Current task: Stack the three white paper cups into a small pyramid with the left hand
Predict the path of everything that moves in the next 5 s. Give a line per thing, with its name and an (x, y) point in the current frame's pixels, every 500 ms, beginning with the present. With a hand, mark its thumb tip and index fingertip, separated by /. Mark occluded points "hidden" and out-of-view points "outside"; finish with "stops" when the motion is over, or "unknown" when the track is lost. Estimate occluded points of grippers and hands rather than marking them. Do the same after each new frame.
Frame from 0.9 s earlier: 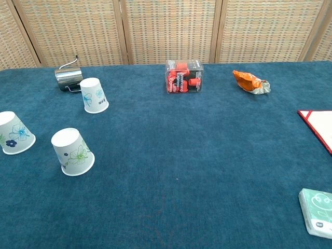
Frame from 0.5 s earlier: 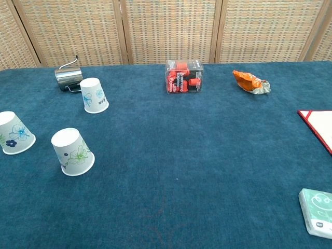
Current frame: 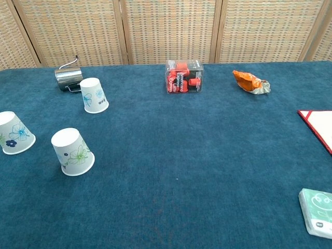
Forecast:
white paper cup with blue flowers: (14, 133) (14, 133) (14, 134) (14, 132) (20, 136) (30, 145) (37, 149) stops
left robot hand: outside (0, 141)/(15, 96) (3, 140)/(15, 111) (4, 137)/(15, 114) (10, 142)/(22, 118) (22, 151)/(35, 127) (25, 156)/(48, 115) (28, 129)/(54, 72) (50, 91)/(66, 43) (79, 99)/(92, 62) (94, 99)/(101, 75)

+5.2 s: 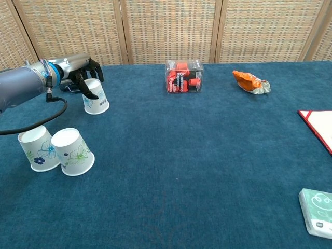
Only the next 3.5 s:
white paper cup with blue flowers and lettering: (94, 97) (98, 89) (71, 69) (39, 110) (38, 113) (41, 118) stops
left robot hand: (98, 98)/(103, 81) (103, 89)/(104, 73) (70, 70)/(79, 51) (34, 113)/(51, 92) (32, 117)/(50, 96) (34, 122)/(63, 95) (30, 123)/(72, 72) outside

